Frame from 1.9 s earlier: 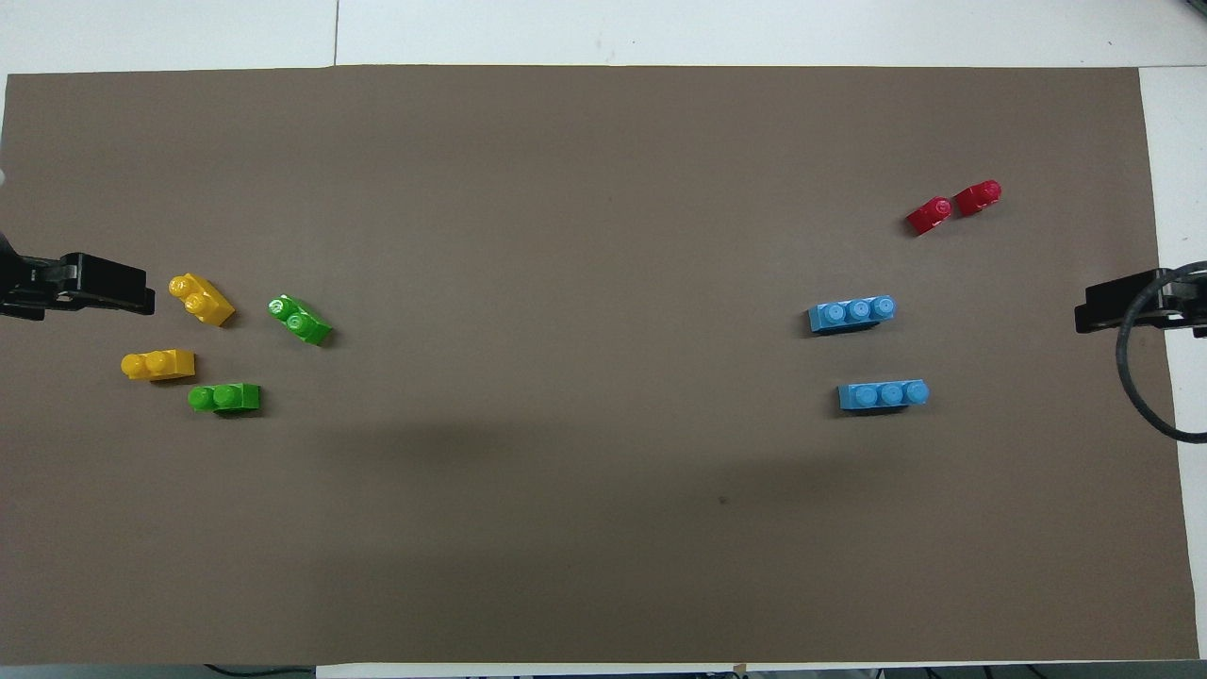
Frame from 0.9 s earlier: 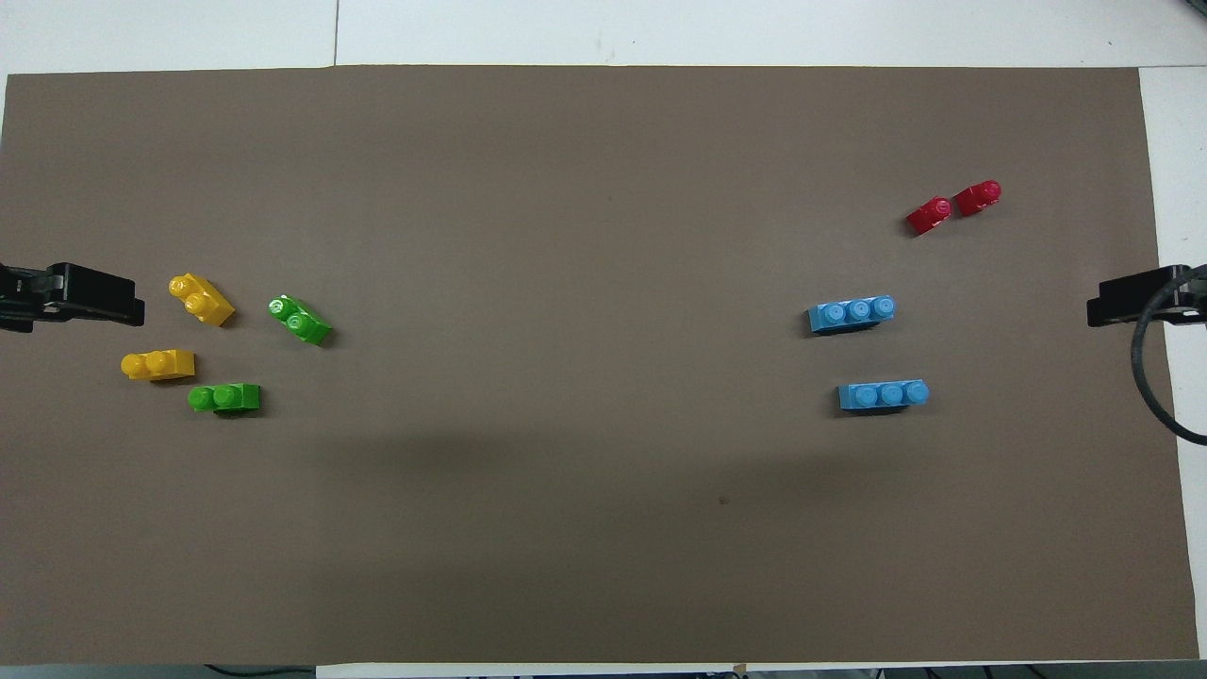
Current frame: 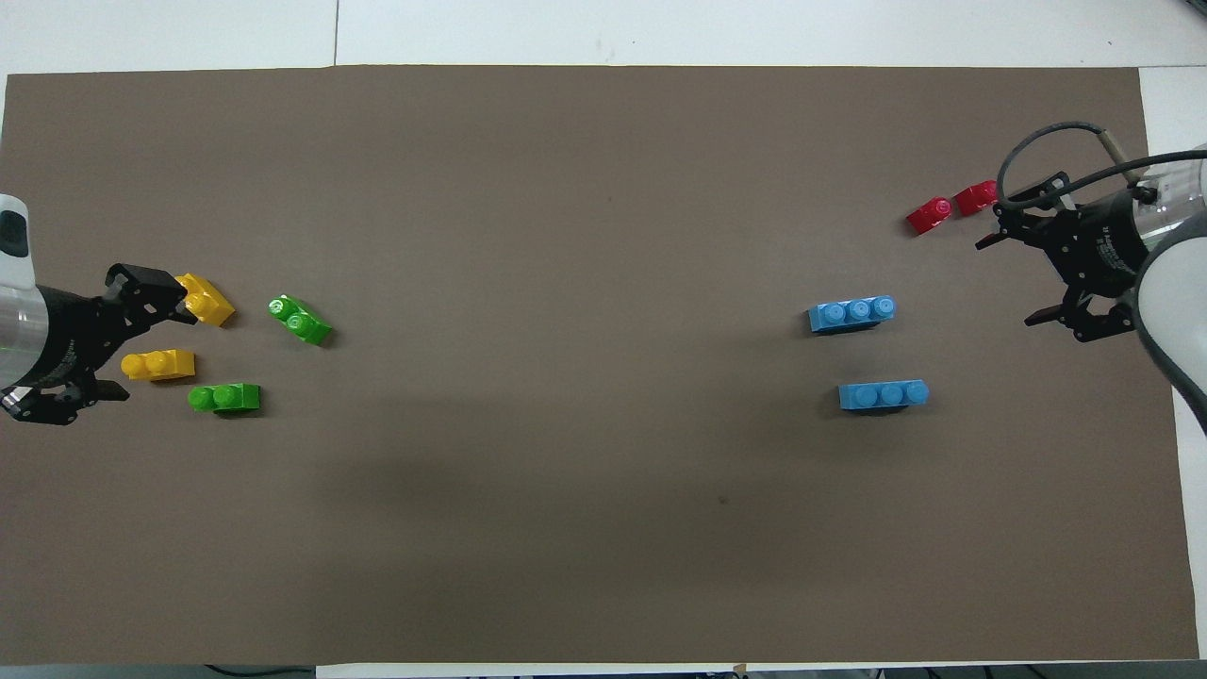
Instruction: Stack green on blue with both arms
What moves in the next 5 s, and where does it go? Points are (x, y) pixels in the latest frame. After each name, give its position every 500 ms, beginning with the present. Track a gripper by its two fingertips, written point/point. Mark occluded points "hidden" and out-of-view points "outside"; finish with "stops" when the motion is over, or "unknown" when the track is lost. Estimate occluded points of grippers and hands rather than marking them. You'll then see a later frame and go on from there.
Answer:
green toy brick: (298, 319) (298, 319) (298, 319) (298, 319) (298, 319) (299, 319) (301, 320) (299, 313) (305, 293) (328, 286) (389, 302)
long blue toy brick: (851, 313) (851, 313) (851, 313) (851, 313) (851, 313) (851, 313) (851, 313) (846, 316) (805, 316) (730, 324) (652, 334)
robot's left gripper: (188, 316)/(126, 386) (238, 322)/(179, 385) (276, 299)/(230, 361) (293, 281)/(255, 340) (306, 281)/(271, 338) (306, 283)/(273, 338) (300, 298)/(287, 319) (298, 294)/(286, 315) (290, 273)/(277, 295) (327, 269)/(321, 296) (407, 298)/(409, 326)
robot's right gripper: (1020, 312)/(976, 242) (955, 306)/(929, 239) (925, 322)/(909, 257) (906, 338)/(891, 271) (891, 343)/(875, 279) (882, 342)/(869, 278) (879, 343)/(865, 284) (860, 329)/(854, 304) (830, 319)/(823, 294) (719, 343)/(714, 317) (645, 351)/(645, 325)

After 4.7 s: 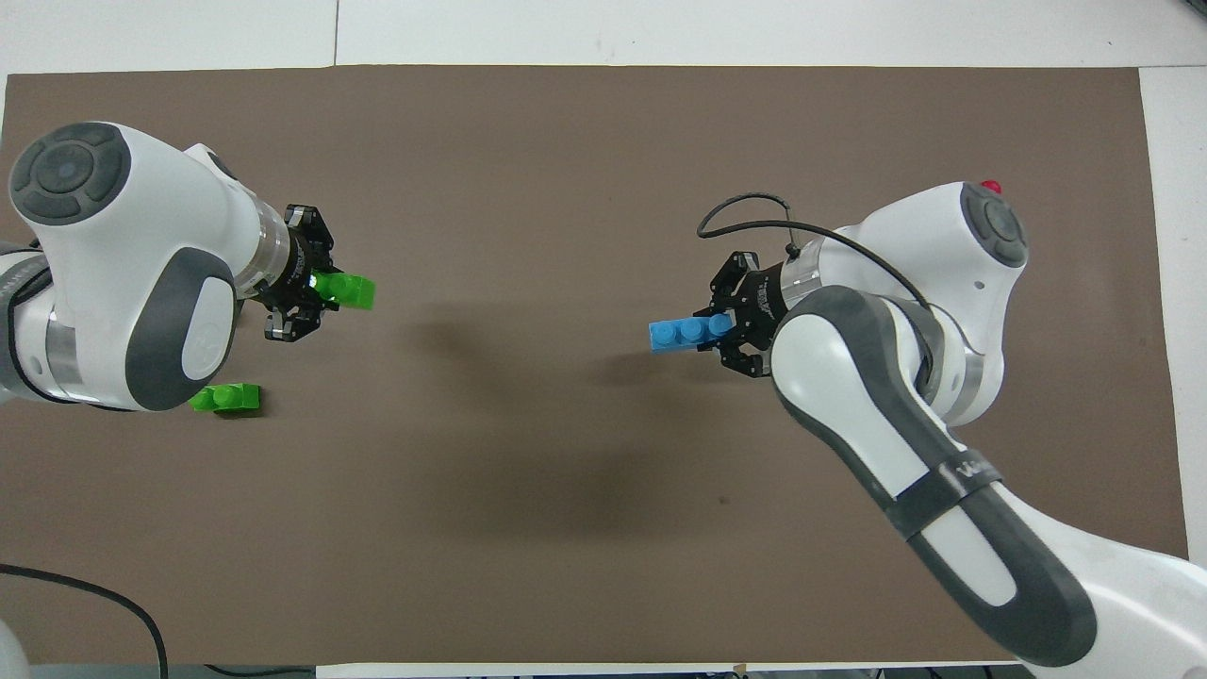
green toy brick: (341, 289) (435, 316) (529, 349) (567, 373) (573, 381) hidden hidden hidden (575, 379) stops
long blue toy brick: (692, 332) (626, 343) (601, 371) (588, 379) stops
robot's left gripper: (355, 283)/(354, 311) (437, 307)/(440, 335) (525, 338)/(529, 366) (553, 360)/(556, 386) (558, 369)/(561, 394) (562, 364)/(565, 389) (563, 364)/(565, 389) (558, 351)/(559, 399) (503, 313)/(499, 387) (413, 276)/(390, 351) (282, 265)/(227, 333)
robot's right gripper: (675, 342)/(674, 315) (645, 363)/(646, 337) (605, 388)/(605, 363) (599, 393)/(599, 369) (600, 394)/(600, 369) (600, 393)/(600, 369) (600, 393)/(600, 369) (600, 393)/(600, 369) (608, 406)/(608, 358) (621, 406)/(623, 341) (701, 375)/(701, 309)

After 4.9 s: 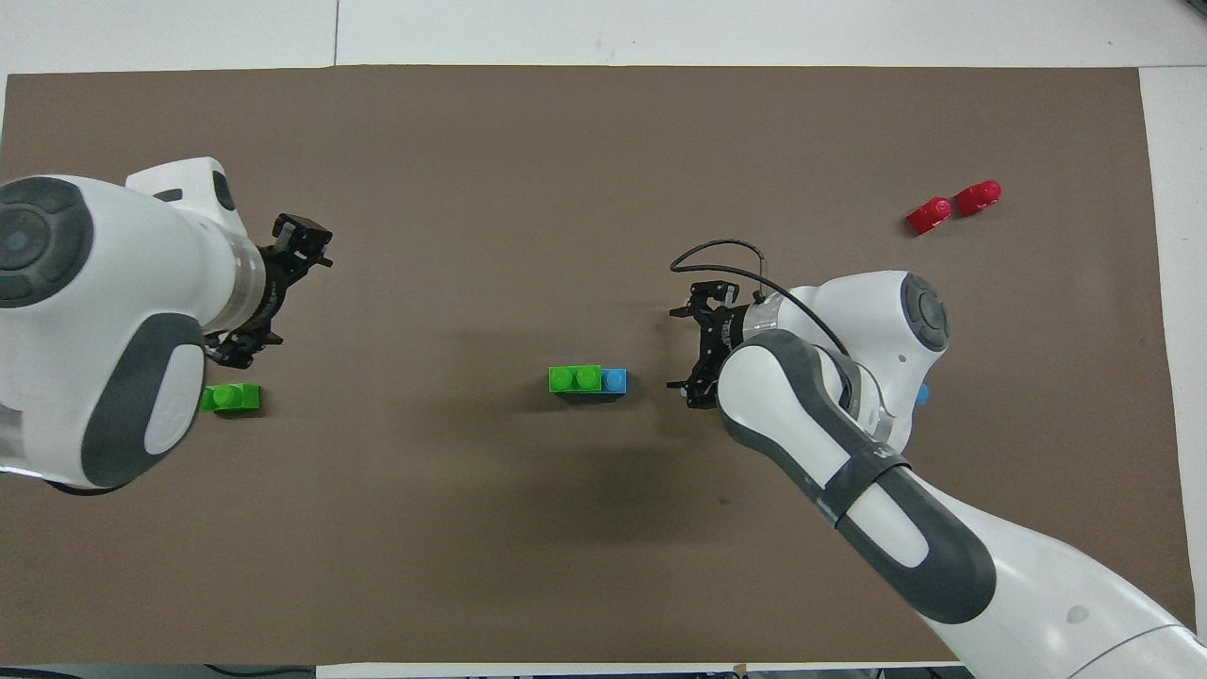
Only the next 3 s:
robot's left gripper: (318, 259)/(275, 331) (187, 286)/(106, 335) (131, 304)/(32, 332) (99, 302)/outside (118, 308)/(11, 335) (109, 296)/(0, 319) (111, 296)/(2, 314)
robot's right gripper: (671, 383)/(674, 317) (803, 355)/(791, 287) (903, 334)/(862, 271) (976, 320)/(907, 277) (1088, 348)/(991, 330) (1146, 342)/(1037, 338) (1145, 307)/(1039, 302)

